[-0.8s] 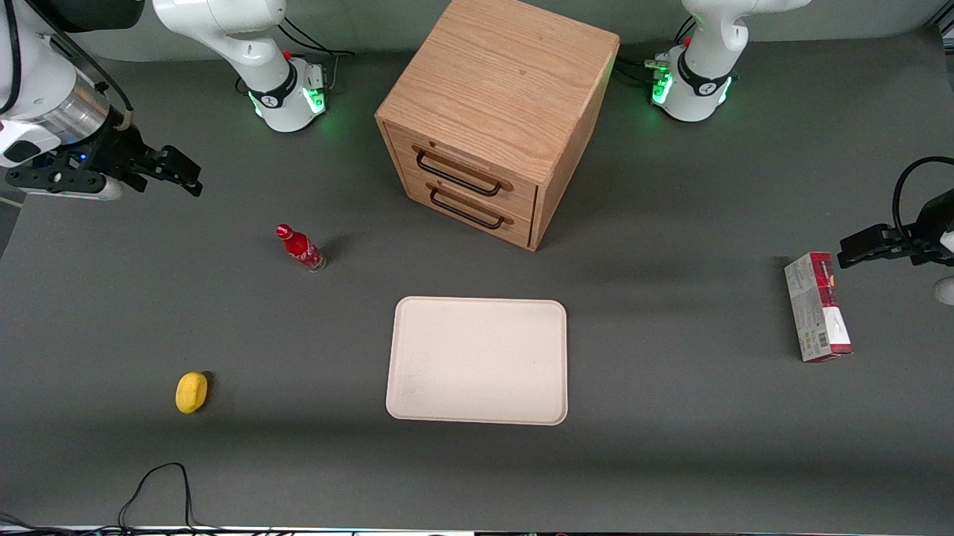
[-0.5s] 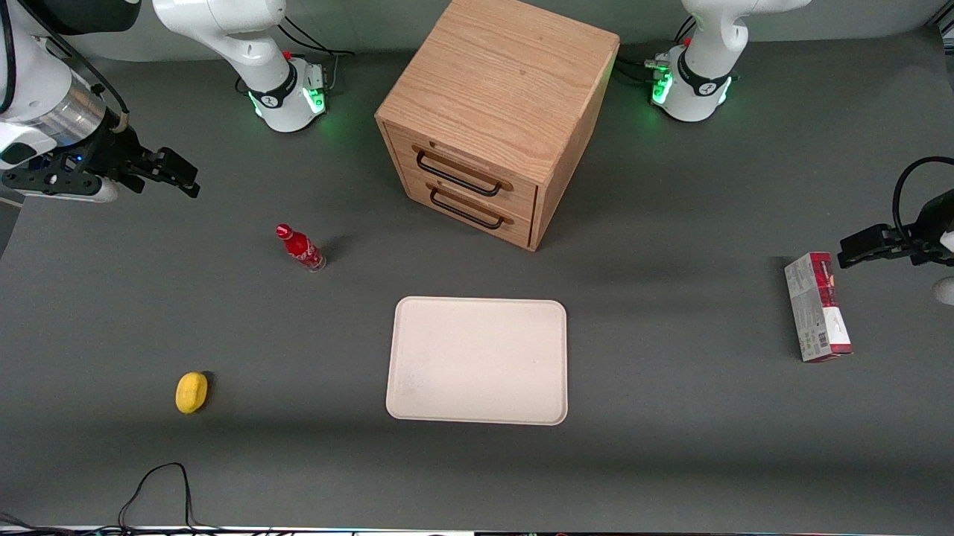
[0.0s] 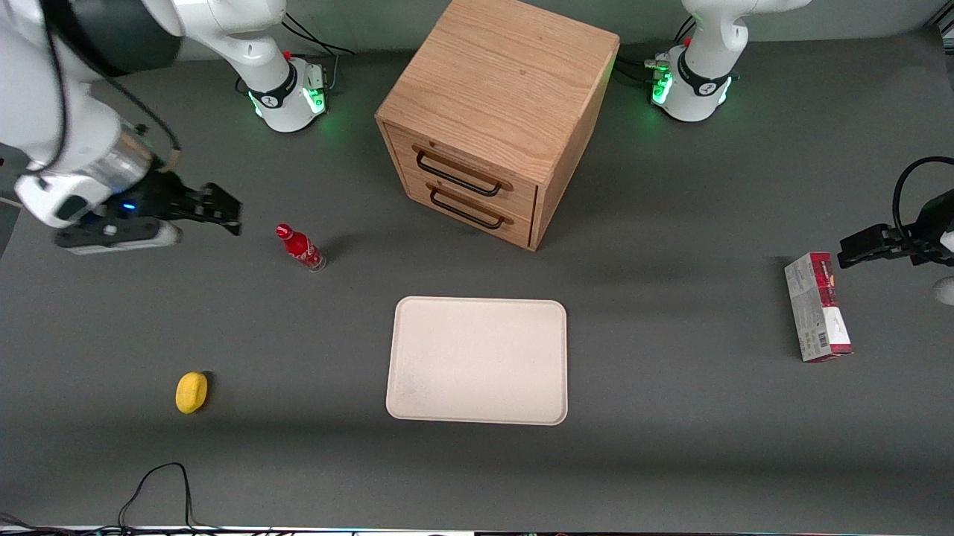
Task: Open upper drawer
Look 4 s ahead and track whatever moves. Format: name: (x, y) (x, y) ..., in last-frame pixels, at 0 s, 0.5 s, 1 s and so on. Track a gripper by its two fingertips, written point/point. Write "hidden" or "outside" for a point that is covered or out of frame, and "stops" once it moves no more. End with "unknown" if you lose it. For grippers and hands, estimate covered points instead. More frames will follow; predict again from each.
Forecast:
wooden upper drawer with black handle: (490, 121) (490, 121) (490, 121) (490, 121) (490, 121) (478, 144) (451, 192) (438, 215) (431, 227)
gripper: (184, 238)/(240, 231) (345, 202)/(395, 174) (417, 189)/(447, 147) (432, 202)/(456, 161) (435, 217)/(458, 177) (429, 236)/(451, 196) (373, 304)/(398, 262) (349, 338)/(379, 296) (247, 357)/(294, 314)

